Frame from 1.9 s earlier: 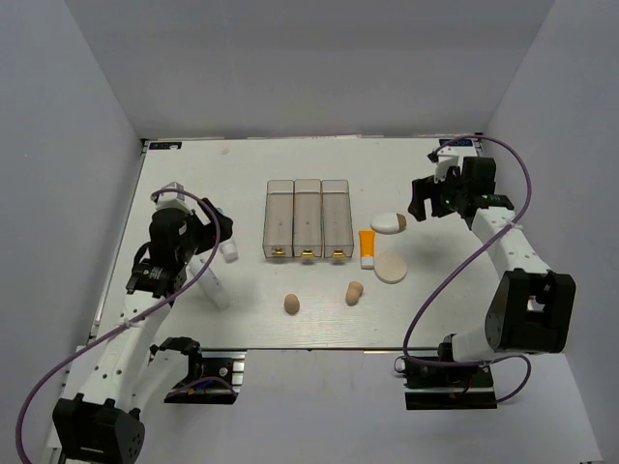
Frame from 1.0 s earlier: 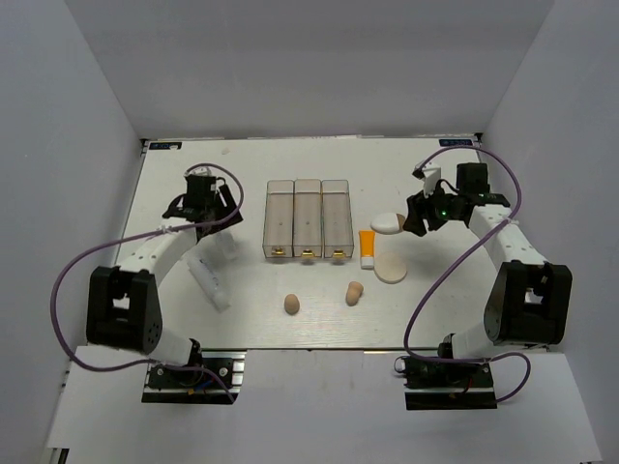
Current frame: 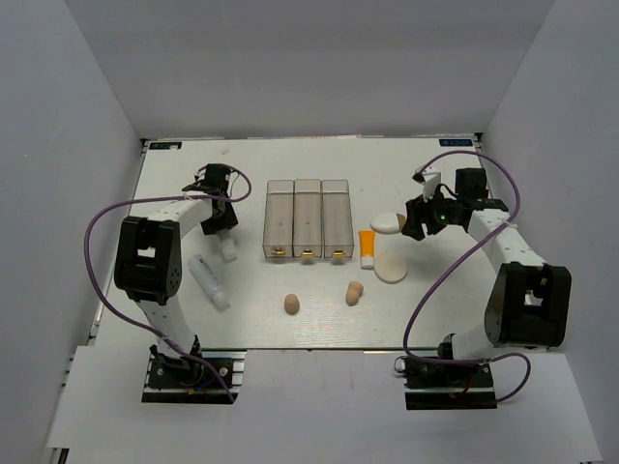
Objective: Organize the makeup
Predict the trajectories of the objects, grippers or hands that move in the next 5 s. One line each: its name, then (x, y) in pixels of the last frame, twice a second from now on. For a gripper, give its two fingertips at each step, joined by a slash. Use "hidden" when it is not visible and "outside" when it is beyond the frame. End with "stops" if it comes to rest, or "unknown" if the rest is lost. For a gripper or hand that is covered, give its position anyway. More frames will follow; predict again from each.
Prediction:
white bottle with teal and pink label: (225, 235) (226, 237) (254, 211) (272, 202) (277, 207) (282, 217) stops
white bottle with pale blue print: (208, 282) (208, 282) (208, 282) (208, 282) (208, 282) (208, 282) (208, 282) (209, 282) (230, 247) (262, 201) (276, 207)
robot's left gripper: (215, 232)/(229, 228) (218, 232)/(232, 227) (246, 187)/(260, 183) (270, 203)/(283, 200) (270, 202)/(284, 199) (272, 196)/(274, 195) (208, 258)/(231, 244) (195, 292)/(219, 278) (216, 261)/(229, 255) (261, 202)/(272, 198) (271, 206)/(290, 202)
robot's right gripper: (403, 231)/(418, 221) (403, 231)/(419, 221) (402, 231)/(418, 221) (401, 232)/(417, 221) (401, 232)/(417, 222) (401, 232)/(417, 222) (403, 233)/(407, 230) stops

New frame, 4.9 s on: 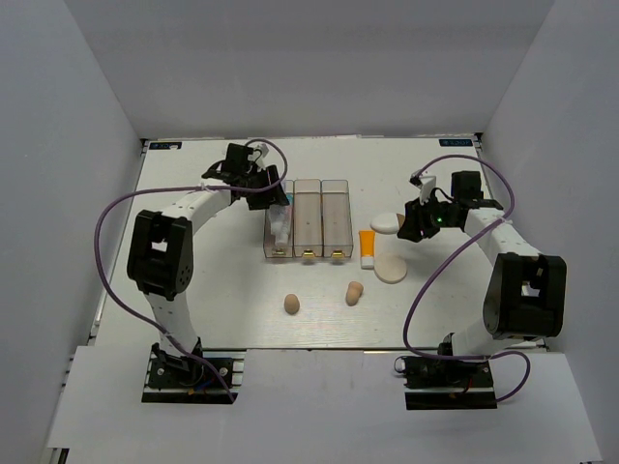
round beige powder puff: (391, 268) (391, 268) (391, 268) (389, 268) (391, 260) (359, 211) (330, 210) (312, 215) stops
egg-shaped tan sponge: (291, 304) (291, 304) (291, 304) (291, 304) (291, 304) (291, 304) (291, 304) (291, 304) (292, 303) (300, 289) (312, 244)
robot's left gripper: (272, 206)/(287, 202) (268, 190)/(283, 187) (259, 245)/(275, 243) (267, 270)/(286, 268) (271, 278)/(292, 275) (270, 277)/(292, 275) (266, 282)/(289, 279) (267, 283)/(290, 280) (278, 286)/(301, 286) (293, 300)/(300, 301) (314, 243)/(314, 243)
robot's right gripper: (398, 234)/(408, 228) (396, 233)/(407, 225) (392, 235)/(402, 226) (394, 265)/(402, 258) (398, 260)/(398, 260) (372, 204)/(372, 204) (323, 197)/(323, 197) (316, 209)/(326, 202) (322, 214)/(331, 208) (346, 214)/(356, 207) (360, 224)/(369, 216)

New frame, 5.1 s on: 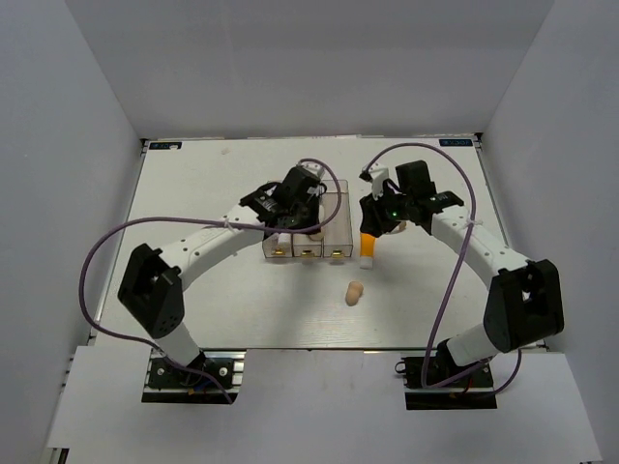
egg-shaped tan sponge: (314, 231) (304, 235) stops
gourd-shaped tan sponge: (354, 293) (354, 293) (354, 293) (353, 290) (339, 267) (312, 229) (312, 235) (312, 241) stops
robot's left gripper: (316, 227)/(317, 227) (295, 221)/(315, 224) (292, 209)/(311, 209) (267, 229)/(285, 226) (255, 248)/(271, 243) (256, 249)/(271, 244) (260, 246)/(276, 241) (278, 242)/(293, 240) (286, 245)/(301, 243) stops
robot's right gripper: (361, 229)/(370, 221) (358, 264)/(365, 243) (358, 294)/(353, 270) (355, 296)/(351, 287) (334, 258)/(334, 258) (308, 232)/(308, 223) (308, 224)/(312, 204) (373, 200)/(383, 195) (389, 233)/(395, 209) (391, 227)/(389, 204) (387, 234)/(387, 211)

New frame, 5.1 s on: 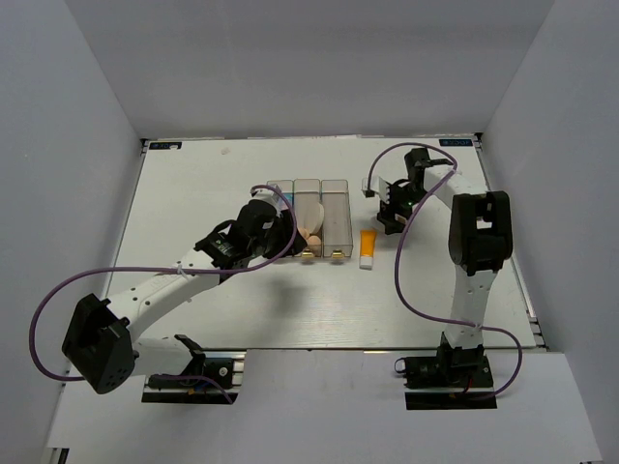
white oval bottle with brown cap: (390, 221) (386, 218) (365, 201) (345, 202) (340, 207) (336, 212) (335, 213) hidden (334, 212) stops
robot's left gripper: (289, 245)/(305, 243) (289, 245)/(305, 243) (291, 240)/(308, 238) (289, 241)/(305, 239) (289, 241)/(305, 239) (289, 241)/(305, 239) (294, 241)/(308, 240) (353, 232)/(359, 233) (360, 250)/(382, 255) (355, 248)/(377, 253) (363, 251)/(373, 254)
robot's right gripper: (387, 233)/(387, 210) (386, 234)/(387, 217) (361, 212)/(362, 193) (343, 213)/(344, 195) (343, 218)/(344, 199) (343, 221)/(343, 200) (341, 220)/(343, 198) (384, 189)/(384, 189) (417, 208)/(435, 208) (416, 204)/(433, 203) (414, 205)/(430, 205)

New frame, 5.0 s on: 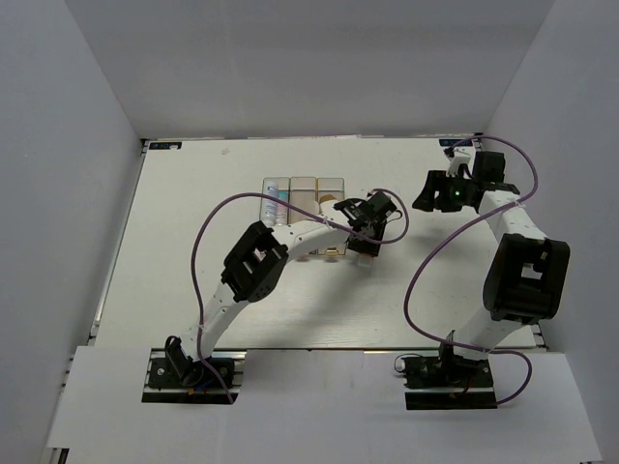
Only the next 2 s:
orange tube with white cap: (366, 247) (376, 219) (336, 204) (336, 229) (337, 232)
robot's left gripper: (362, 252)/(373, 254) (372, 221)/(383, 224) (330, 201)/(340, 202) (325, 204)/(348, 205) (311, 209)/(339, 209)
robot's right gripper: (414, 205)/(431, 205) (413, 206)/(428, 206) (410, 210)/(425, 208) (404, 213)/(422, 210) (403, 209)/(424, 202)

